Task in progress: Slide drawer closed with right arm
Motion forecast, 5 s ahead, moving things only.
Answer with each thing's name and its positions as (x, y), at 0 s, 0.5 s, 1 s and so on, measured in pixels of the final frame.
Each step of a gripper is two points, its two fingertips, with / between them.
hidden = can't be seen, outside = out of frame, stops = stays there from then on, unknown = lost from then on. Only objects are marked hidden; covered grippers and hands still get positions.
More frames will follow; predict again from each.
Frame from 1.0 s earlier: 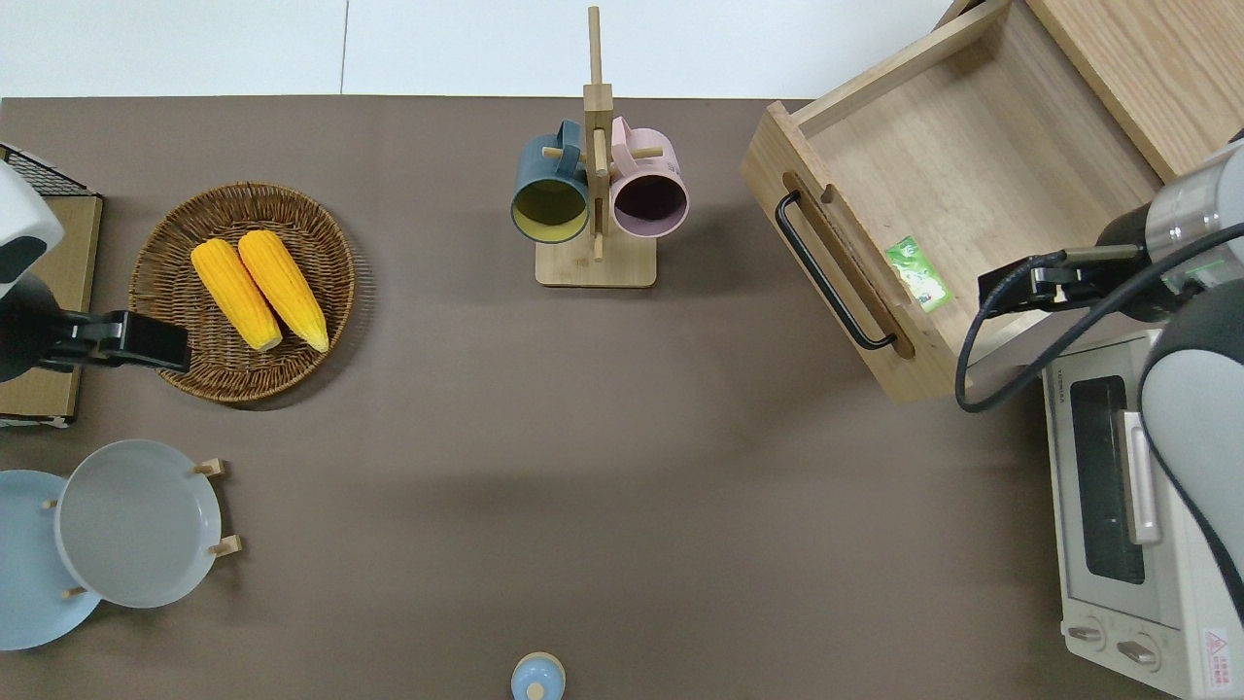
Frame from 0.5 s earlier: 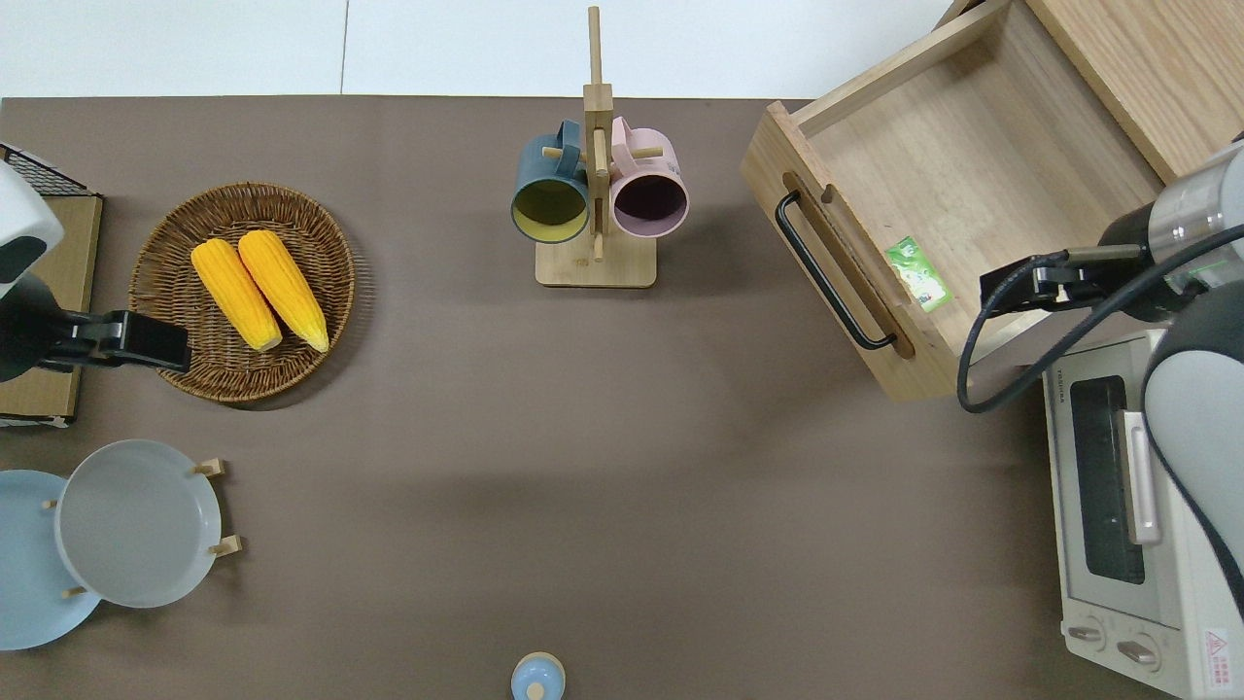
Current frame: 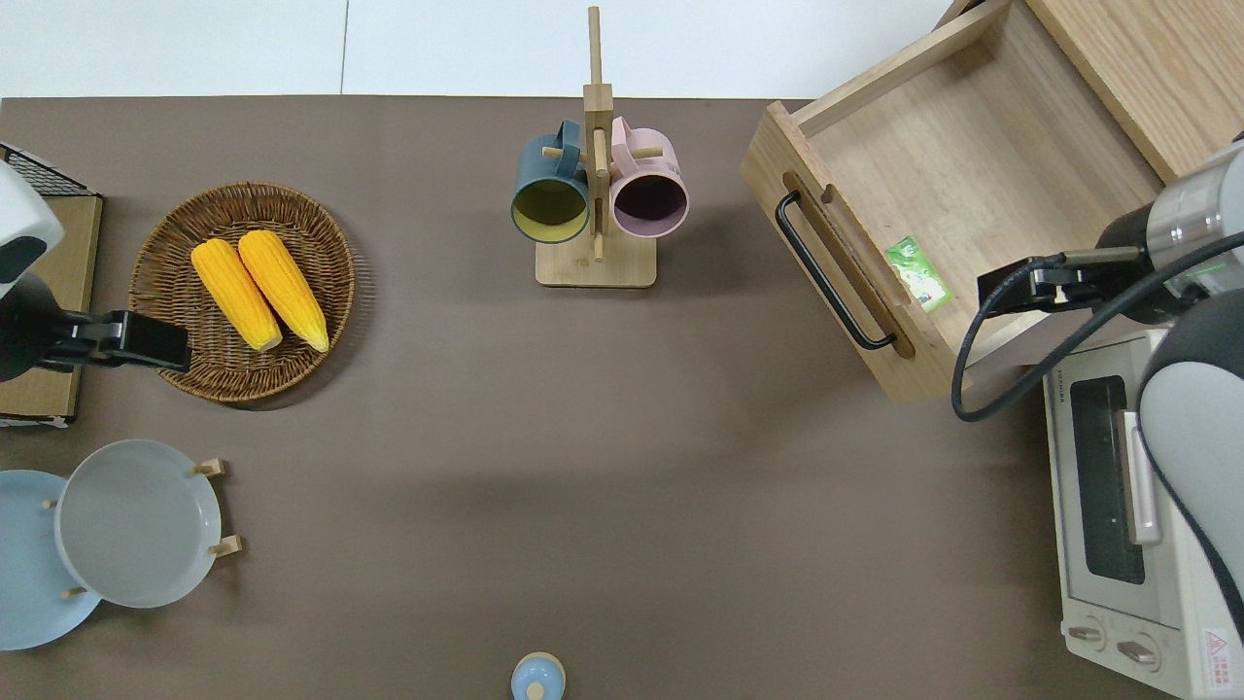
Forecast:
wooden drawer with black handle: (960, 200) (960, 200) (960, 200) (960, 200) (960, 200) (960, 200) (960, 200) (960, 200) (960, 200) (974, 192) (1004, 174)
right gripper: (980, 282)/(984, 307) (997, 285)/(1001, 310) (1014, 287)/(1018, 312) (1031, 289)/(1035, 315) (985, 328)/(987, 354) (853, 351)/(858, 375) (800, 326)/(812, 345) (806, 294)/(817, 313) (820, 276)/(832, 296) (844, 259)/(856, 279) (877, 239)/(889, 259)

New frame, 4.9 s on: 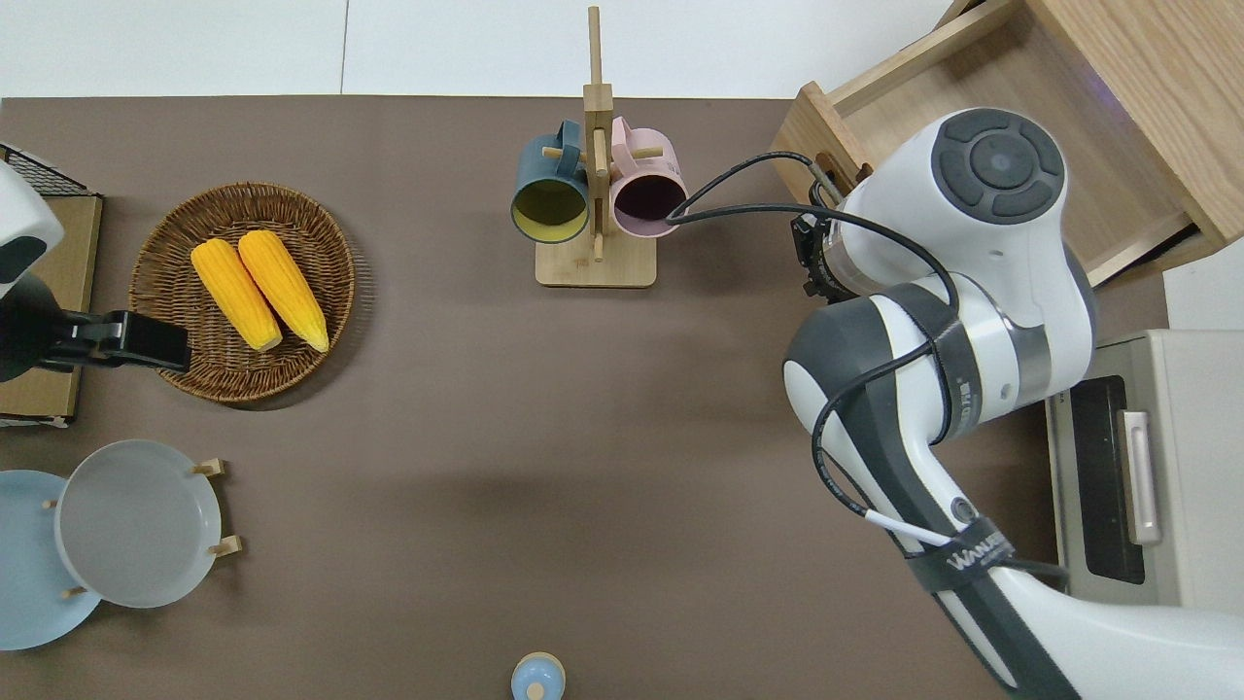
wooden drawer with black handle: (995, 179) (1027, 159) (1078, 129) (1149, 86) (1167, 74) (1174, 70) stops
right gripper: (869, 245)/(881, 264) (901, 224)/(913, 244) (951, 194)/(962, 213) (1022, 152)/(1034, 172) (1040, 142)/(1052, 161) (1047, 138)/(1059, 157) (1050, 136)/(1061, 156) (1026, 151)/(1037, 171) (1008, 187)/(1018, 208) (1009, 230)/(1017, 254) (1010, 274)/(1017, 300)

